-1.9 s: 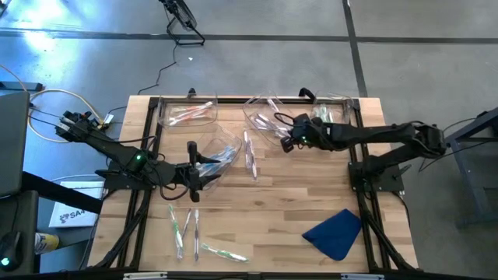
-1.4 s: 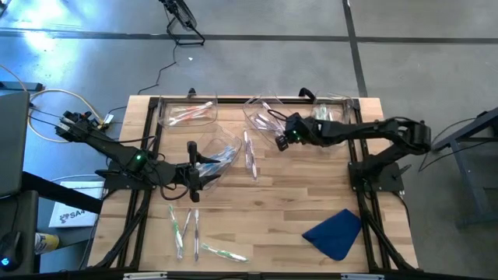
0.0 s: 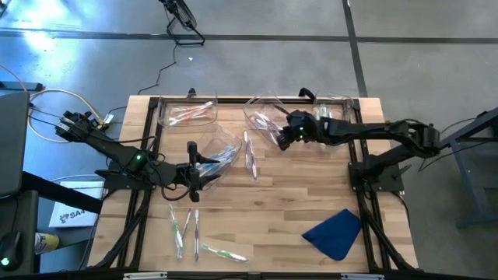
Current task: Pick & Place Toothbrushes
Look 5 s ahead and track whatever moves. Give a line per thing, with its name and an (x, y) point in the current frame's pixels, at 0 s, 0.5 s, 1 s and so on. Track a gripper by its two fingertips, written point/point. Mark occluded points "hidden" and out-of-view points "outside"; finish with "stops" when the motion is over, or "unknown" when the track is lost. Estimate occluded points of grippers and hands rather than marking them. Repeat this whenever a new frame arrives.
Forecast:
purple wrapped toothbrush: (252, 159) (252, 159) (252, 159) (252, 159) (252, 159) (252, 159) (253, 160) (260, 169) (271, 180) (276, 182) (277, 184)
robot's right gripper: (280, 131)/(283, 129) (277, 145)/(277, 145) (264, 169)/(264, 169) (260, 179)/(260, 179) (256, 174)/(256, 174) (254, 170)/(254, 170) (254, 174)/(254, 174) (262, 187)/(262, 187) (282, 199)/(282, 199) (281, 199)/(281, 199) (281, 189)/(281, 189)

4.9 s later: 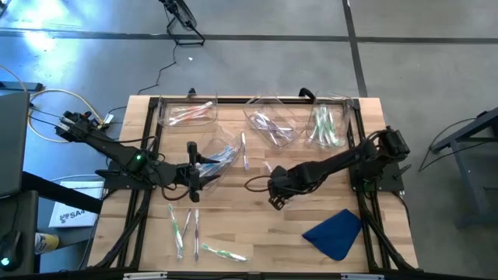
purple wrapped toothbrush: (277, 184) (277, 184) (277, 184) (277, 184) (276, 184) (276, 184) (276, 183) (276, 182) (278, 184) (279, 186) (270, 176)
robot's right gripper: (282, 190)/(282, 190) (280, 188)/(280, 188) (278, 188)/(278, 188) (276, 186)/(279, 183) (275, 182)/(279, 179) (278, 183)/(283, 180) (277, 187)/(281, 184) (280, 190)/(281, 188) (280, 192)/(280, 191) (278, 190)/(278, 190) (277, 181)/(277, 181)

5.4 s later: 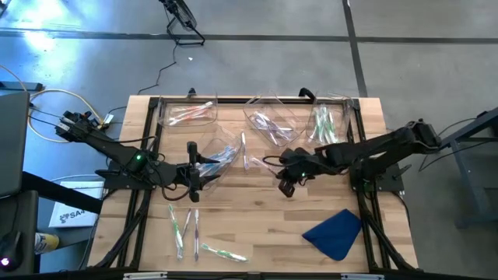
purple wrapped toothbrush: (271, 170) (273, 131) (274, 121) (274, 112) (275, 116) (274, 123) stops
robot's right gripper: (277, 175)/(277, 175) (277, 148)/(278, 148) (282, 119)/(283, 119) (277, 118)/(278, 118) (279, 121)/(280, 121) (277, 123)/(281, 120) (276, 118)/(278, 117) (275, 140)/(275, 140) (271, 152)/(271, 152) (269, 160)/(269, 160) (265, 182)/(265, 182)

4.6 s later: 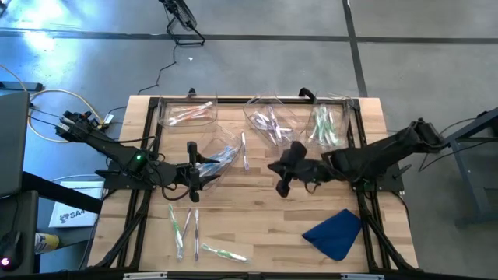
purple wrapped toothbrush: (244, 151) (244, 151) (244, 151) (244, 151) (244, 151) (244, 151) (244, 151) (245, 152) (243, 151) (244, 154) (251, 166)
robot's right gripper: (269, 165)/(269, 165) (263, 185)/(263, 185) (249, 180)/(249, 180) (245, 173)/(245, 173) (249, 163)/(249, 163) (248, 161)/(249, 160) (243, 164)/(248, 162) (244, 168)/(249, 165) (246, 166)/(248, 165) (249, 169)/(250, 169) (258, 177)/(258, 177)

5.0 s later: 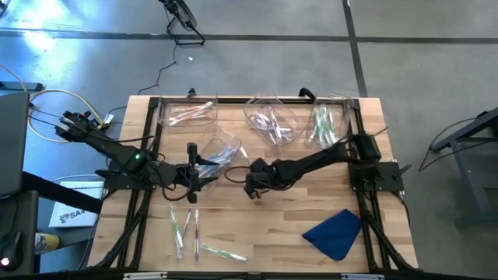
purple wrapped toothbrush: (251, 166) (259, 150) (267, 134) (275, 118) (272, 119) (270, 120) stops
robot's right gripper: (258, 177)/(258, 177) (267, 183)/(268, 183) (279, 162)/(279, 162) (285, 135)/(285, 135) (285, 129)/(286, 129) (285, 132)/(285, 132) (281, 130)/(282, 129) (282, 124)/(284, 120) (276, 122)/(277, 120) (266, 142)/(266, 141) (266, 171)/(266, 171)

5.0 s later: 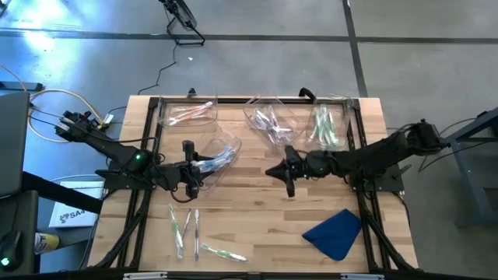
robot's left gripper: (214, 159)/(215, 171) (216, 174)/(213, 186) (215, 175)/(214, 188) (212, 186)/(212, 197) (203, 211)/(206, 219) (174, 231)/(181, 238) (167, 223)/(175, 230) (169, 219)/(177, 226) (174, 223)/(180, 230) (171, 216)/(178, 224) (171, 216)/(178, 224)
robot's right gripper: (266, 171)/(266, 171) (268, 174)/(268, 174) (268, 175)/(268, 174) (268, 181)/(268, 181) (270, 182)/(270, 182) (272, 185)/(272, 185) stops

